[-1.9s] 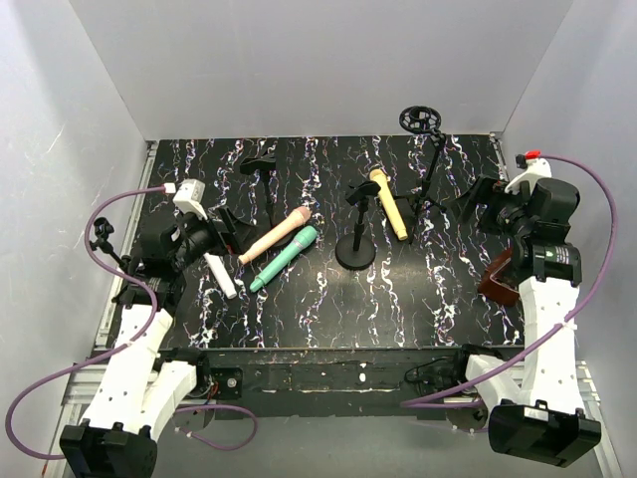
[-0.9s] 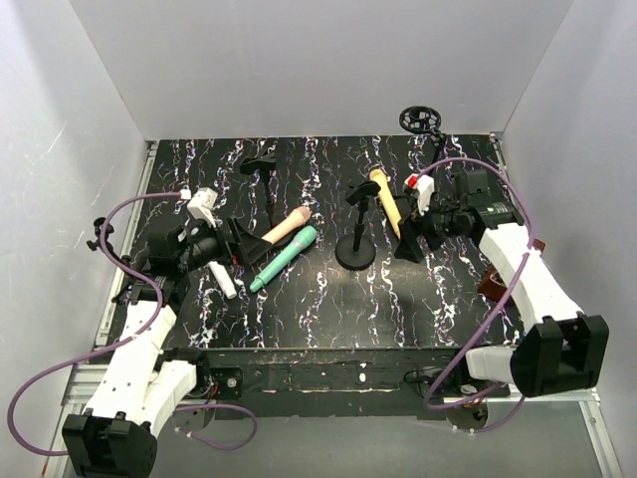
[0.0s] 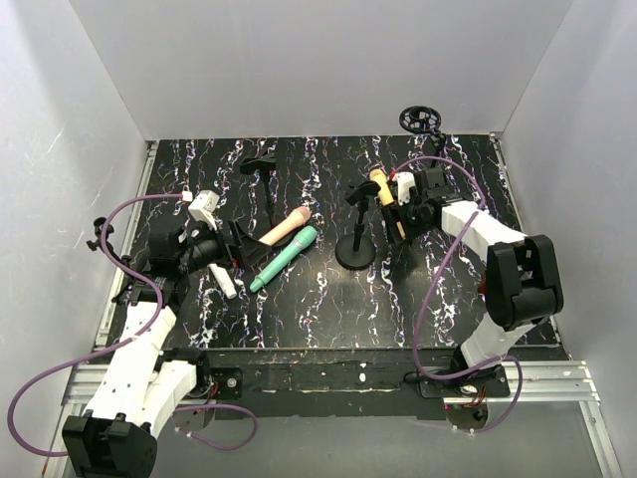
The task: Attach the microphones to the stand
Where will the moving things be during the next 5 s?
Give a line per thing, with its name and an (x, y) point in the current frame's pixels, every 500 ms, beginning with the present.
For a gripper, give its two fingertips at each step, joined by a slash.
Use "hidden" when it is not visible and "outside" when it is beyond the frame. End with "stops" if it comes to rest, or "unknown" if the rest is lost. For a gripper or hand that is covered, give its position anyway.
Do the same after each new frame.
yellow microphone: (388, 204) (388, 204) (387, 206) (385, 209) (384, 195) (394, 166) (389, 146) (376, 150) (365, 158) (362, 166) (358, 176)
robot's left gripper: (249, 244)/(271, 248) (249, 244)/(270, 248) (249, 244)/(270, 248) (251, 245)/(272, 249) (260, 245)/(276, 250) (267, 226)/(276, 230) (281, 213)/(285, 213) (314, 206)/(318, 206) (337, 189)/(344, 186) (354, 170)/(361, 166) (357, 164)/(360, 164)
robot's right gripper: (389, 239)/(411, 229) (388, 229)/(407, 221) (394, 233)/(403, 229) (399, 239)/(409, 235) (400, 227)/(411, 222) (414, 203)/(425, 199) (413, 185)/(423, 179) (406, 192)/(414, 186) (400, 199)/(405, 193) (394, 211)/(398, 205) (393, 218)/(396, 210)

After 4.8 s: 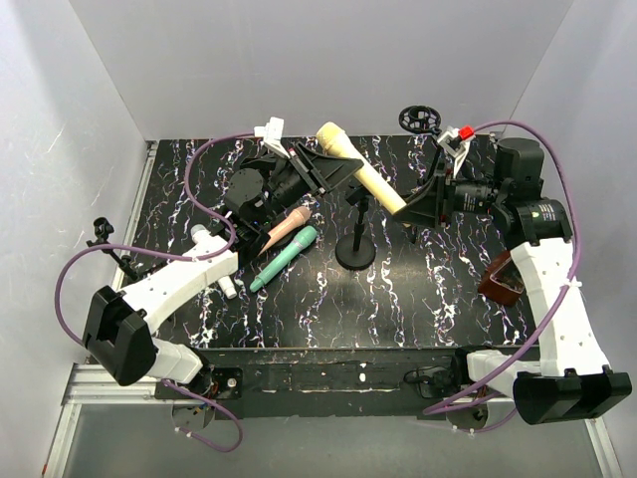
yellow microphone: (361, 170) (351, 186) (335, 216) (315, 253) (303, 273) (301, 278) (300, 276) (300, 273) (301, 269) (307, 255) (336, 212)
black tripod stand with ring mount: (424, 169) (424, 169) (424, 169) (424, 169) (424, 169) (424, 169) (424, 169) (424, 169) (424, 172) (421, 191) (412, 234)
robot's left gripper: (357, 162)/(359, 161) (355, 173)/(359, 174) (330, 202)/(333, 208) (314, 249)/(317, 256) (305, 264)/(309, 272) (303, 269)/(307, 277) (304, 268)/(308, 276) (301, 264)/(306, 270) (301, 260)/(307, 265) (304, 248)/(309, 254) (340, 194)/(345, 201)
robot's right gripper: (393, 215)/(396, 208) (393, 237)/(399, 214) (402, 261)/(407, 229) (411, 263)/(420, 230) (420, 250)/(435, 221) (430, 228)/(451, 205) (434, 206)/(457, 185) (427, 177)/(450, 159) (426, 157)/(436, 149) (427, 171)/(428, 170) (414, 235)/(415, 233)

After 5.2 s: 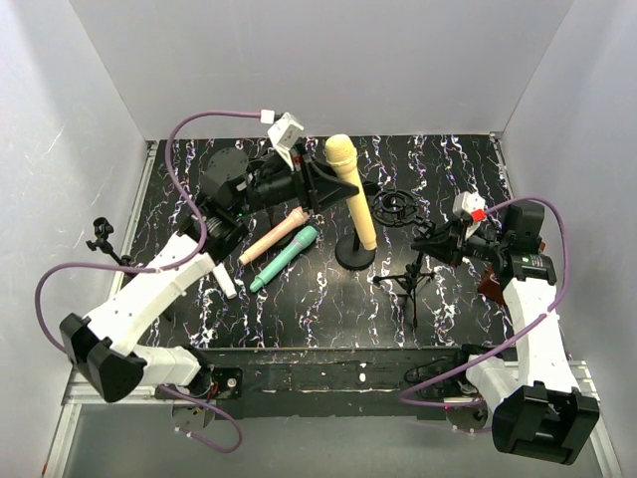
yellow microphone: (351, 191) (365, 171) (375, 153) (391, 165) (394, 192) (396, 210) (397, 219) (413, 197) (437, 159) (462, 124) (475, 126)
black tripod stand with ring mount: (408, 252) (408, 255) (408, 255) (408, 255) (408, 255) (408, 255) (410, 257) (423, 241) (441, 201) (464, 162) (474, 162)
robot's left gripper: (352, 180)/(357, 186) (366, 160)/(371, 166) (376, 140)/(381, 147) (392, 158)/(397, 165) (397, 186)/(401, 194) (378, 188)/(395, 211) (302, 230)/(326, 256) (264, 251)/(292, 269) (256, 254)/(285, 271) stops
robot's right gripper: (412, 243)/(413, 241) (412, 250)/(413, 247) (413, 250)/(414, 245) (414, 249)/(415, 245) (414, 249)/(415, 245) (415, 249)/(417, 245) (418, 247)/(419, 243) (429, 223)/(431, 220) (446, 183)/(449, 181) (467, 146)/(471, 144) (476, 152)/(481, 150)

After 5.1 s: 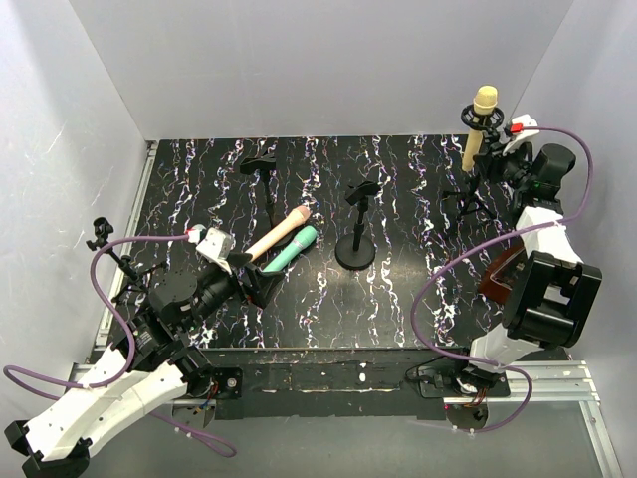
robot's left gripper: (255, 257)/(285, 273) (255, 257)/(284, 273) (251, 256)/(280, 273) (254, 257)/(283, 274) (268, 265)/(296, 282) (276, 274)/(307, 285) (271, 271)/(302, 284) (272, 268)/(302, 283) (273, 267)/(302, 283) (271, 262)/(301, 277) (258, 245)/(290, 256)
robot's right gripper: (476, 155)/(485, 152) (472, 166)/(492, 158) (470, 173)/(494, 165) (466, 192)/(490, 182) (437, 233)/(451, 221) (428, 249)/(440, 235) stops

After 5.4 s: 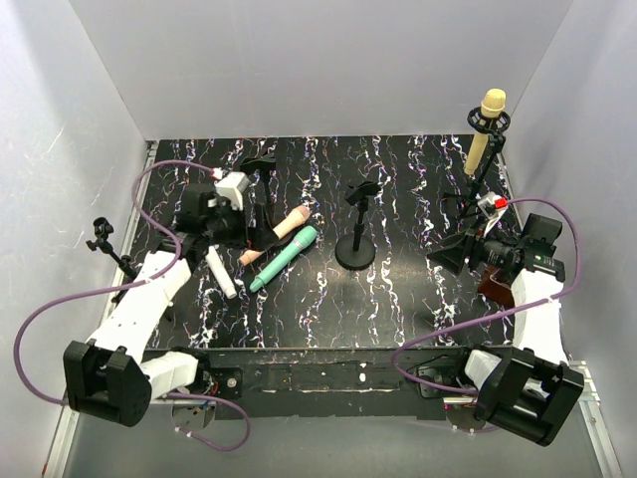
robot's left gripper: (252, 234)/(279, 239) (248, 226)/(271, 229) (213, 227)/(243, 218) (160, 206)/(198, 193) (97, 225)/(138, 198) (93, 232)/(134, 206) (87, 220)/(125, 195) (86, 225)/(124, 203) (92, 238)/(127, 216) (97, 234)/(108, 226) (121, 214)/(127, 210)
robot's right gripper: (428, 253)/(439, 241) (427, 255)/(438, 243) (427, 256)/(437, 245) (427, 251)/(435, 237) (424, 258)/(433, 244) (414, 258)/(422, 243) (393, 287)/(397, 265) (387, 292)/(390, 268) stops

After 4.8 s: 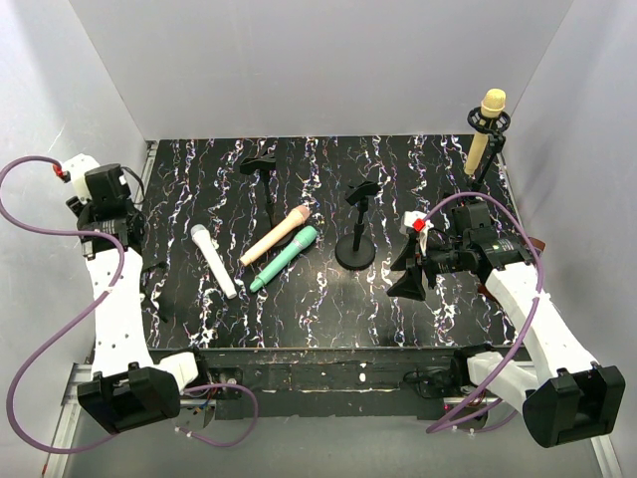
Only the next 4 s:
black tripod stand with clip: (126, 268) (134, 257) (147, 266) (164, 290) (186, 318) (186, 318) (186, 318) (186, 306) (213, 280)
robot's left gripper: (104, 226)/(115, 219) (144, 201)/(144, 201) (152, 211)/(162, 205) (161, 215)/(183, 202) (161, 257)/(184, 236) (165, 306)/(182, 281) (146, 286)/(166, 268) (151, 276)/(151, 276) (177, 231)/(177, 231)

